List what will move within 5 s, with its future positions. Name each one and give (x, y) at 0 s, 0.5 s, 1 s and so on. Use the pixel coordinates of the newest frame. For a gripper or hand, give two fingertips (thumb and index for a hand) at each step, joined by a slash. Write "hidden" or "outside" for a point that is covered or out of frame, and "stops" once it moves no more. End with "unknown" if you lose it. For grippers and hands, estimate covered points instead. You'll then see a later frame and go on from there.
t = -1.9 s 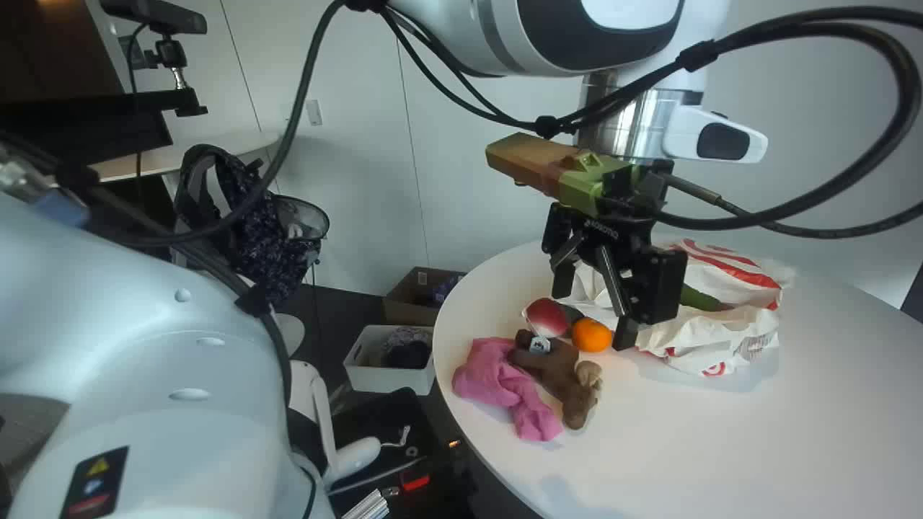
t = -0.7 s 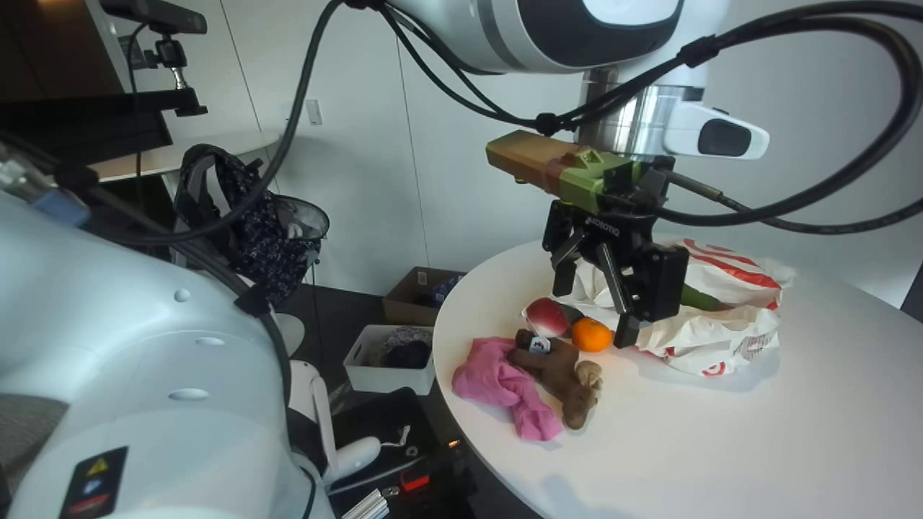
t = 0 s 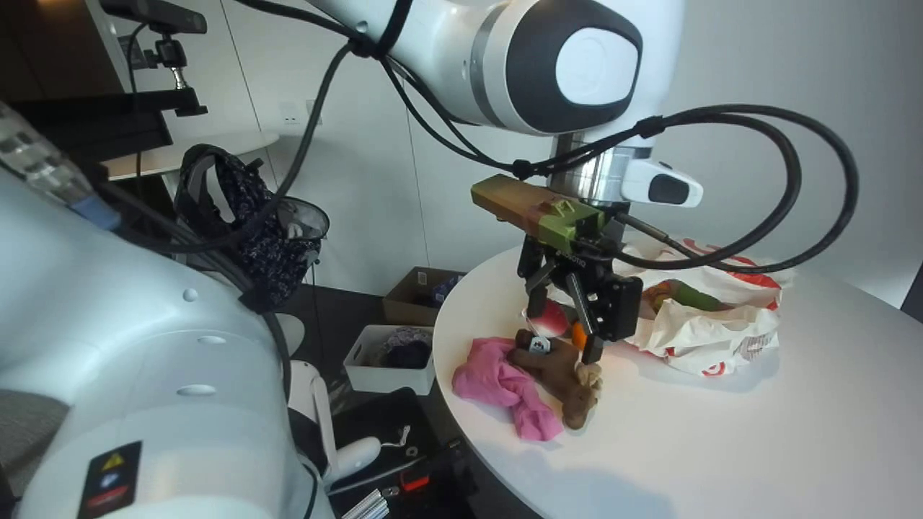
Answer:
red and white plush radish: (549, 317) (549, 317) (549, 317) (549, 317) (552, 319) (555, 321) (559, 328) (578, 346) (608, 318) (640, 299) (665, 297)
orange: (591, 334) (591, 334) (591, 334) (591, 334) (591, 334) (591, 334) (593, 334) (609, 349) (631, 363) (643, 371) (643, 371)
brown plush animal: (560, 376) (560, 376) (560, 376) (560, 376) (560, 376) (560, 376) (561, 378) (565, 396) stops
gripper: (591, 359)/(538, 319) (562, 323)/(516, 302) (559, 294)/(517, 277) (545, 306)/(506, 290) (555, 318)/(514, 310) (566, 320)/(532, 320) (559, 325)/(548, 325) (578, 345)/(570, 344) (612, 321)/(604, 321) (640, 281)/(632, 283) (669, 283)/(660, 286)

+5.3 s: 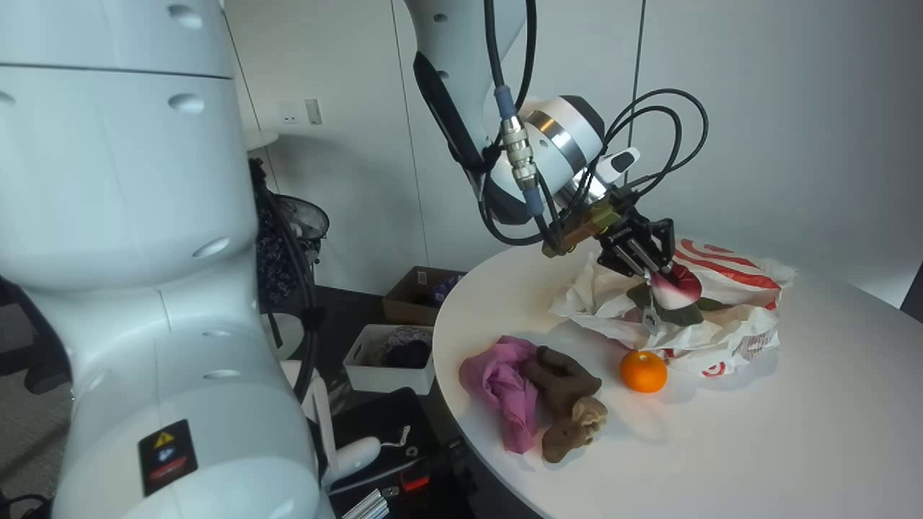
red and white plush radish: (672, 291) (664, 309) (645, 290) (645, 279) (651, 284) (644, 290) (639, 301) (636, 311) hidden hidden hidden
human hand: outside outside outside outside outside (58, 228)/(76, 226) outside outside (31, 332)/(48, 337) (51, 351)/(70, 359) (61, 369)/(79, 375)
gripper: (674, 281)/(665, 284) (663, 300)/(654, 303) (641, 281)/(633, 283) (641, 273)/(634, 274) (649, 277)/(643, 277) (651, 283)/(626, 279) (665, 256)/(623, 252) (635, 290)/(592, 283) (630, 338)/(585, 325) (649, 351)/(603, 335) (656, 359)/(610, 340)

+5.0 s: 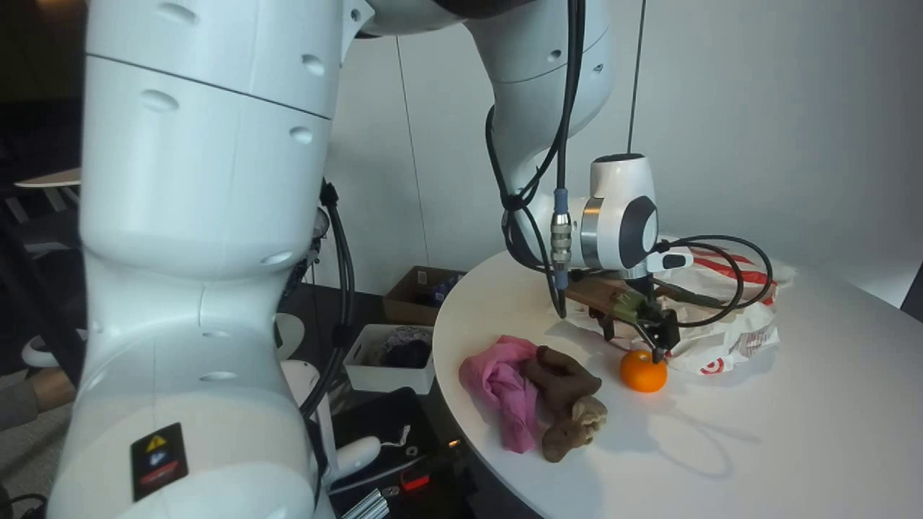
orange: (643, 371) (645, 372) (646, 376) (643, 350) (640, 319) (636, 293) (630, 288) (658, 290) (663, 302) (663, 311) (663, 311)
human hand: (61, 369)/(79, 375) (55, 375)/(75, 380) (27, 341)/(46, 345) outside outside outside outside outside (84, 290)/(99, 293) outside outside
gripper: (656, 359)/(610, 340) (668, 380)/(622, 360) (665, 383)/(626, 366) (662, 368)/(617, 357) (651, 289)/(608, 289) (658, 297)/(616, 299) (647, 285)/(609, 288) (678, 290)/(639, 293) (692, 296)/(645, 296) (681, 277)/(633, 278) (595, 309)/(551, 298)

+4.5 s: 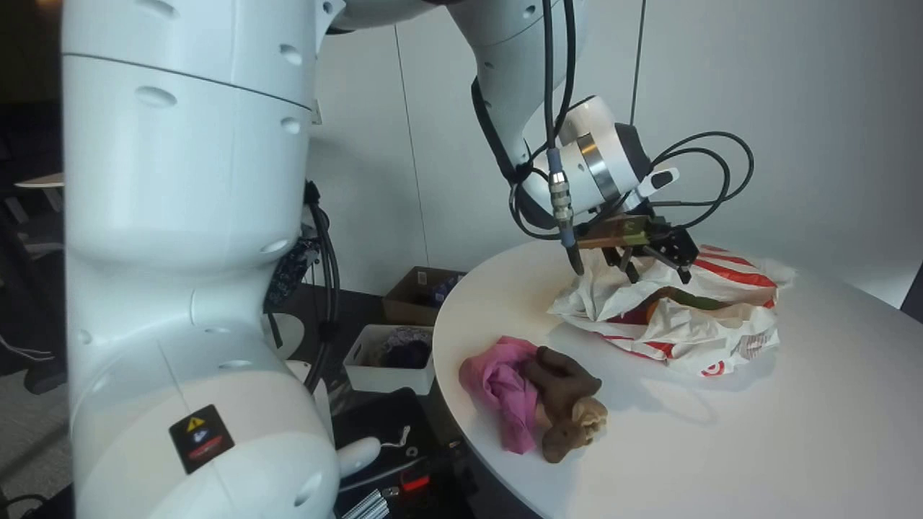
pink cloth: (502, 389) (502, 389) (502, 389) (503, 391) (505, 395) (511, 397) (517, 398) (512, 387) (501, 363) (542, 291) (629, 274)
gripper: (684, 277)/(636, 279) (602, 305)/(557, 296) (532, 351)/(493, 336) (495, 370)/(460, 353) (498, 380)/(465, 367) (516, 384)/(490, 368) (524, 401)/(503, 376) (517, 393)/(508, 381) (494, 359)/(489, 353) (539, 286)/(533, 281) (625, 270)/(617, 266)

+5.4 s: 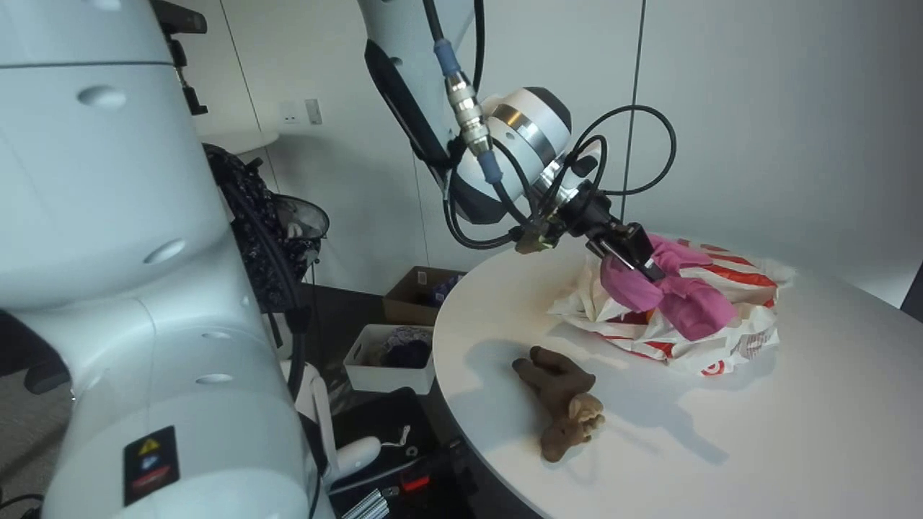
pink cloth: (666, 287) (680, 273) (694, 253) (704, 266) (688, 271) (658, 276) (659, 280) (652, 280) (642, 291) stops
human hand: outside outside outside outside (87, 252)/(105, 251) (81, 240)/(101, 238) (85, 278)/(102, 278) (90, 261)/(108, 261) outside (78, 251)/(98, 247) (69, 242)/(88, 239)
gripper: (658, 276)/(649, 276) (671, 277)/(663, 283) (683, 249)/(677, 259) (693, 268)/(687, 279) (677, 269)/(672, 279) (643, 271)/(636, 278) (646, 268)/(637, 272) (642, 267)/(632, 269) (625, 278)/(616, 279) (636, 292)/(616, 292) (647, 275)/(607, 275)

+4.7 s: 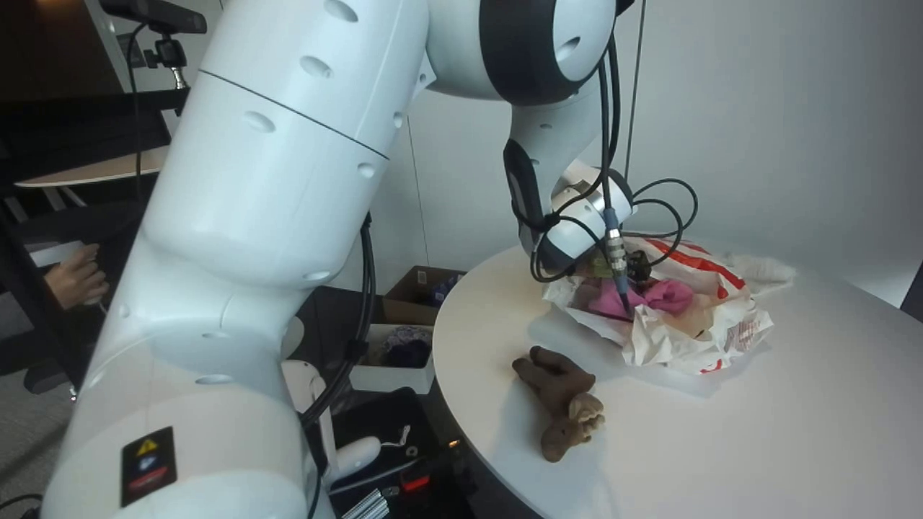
pink cloth: (642, 297) (639, 294) (632, 294) (626, 294) (619, 294) stops
brown plush animal: (561, 401) (561, 401) (561, 401) (561, 401) (561, 401) (561, 401) (561, 402) (560, 402) (556, 399) (576, 346) (602, 294)
human hand: (78, 251)/(98, 247) (60, 235)/(79, 232) outside outside outside outside (12, 323)/(29, 326) (9, 329)/(25, 331) outside outside outside
gripper: (640, 288)/(609, 287) (649, 266)/(609, 266) (624, 269)/(586, 263) (595, 287)/(561, 275) (556, 354)/(519, 339) (575, 384)/(531, 371) (579, 391)/(540, 371) (582, 399)/(547, 375) (570, 401)/(554, 389) (576, 354)/(570, 351) (613, 273)/(606, 273)

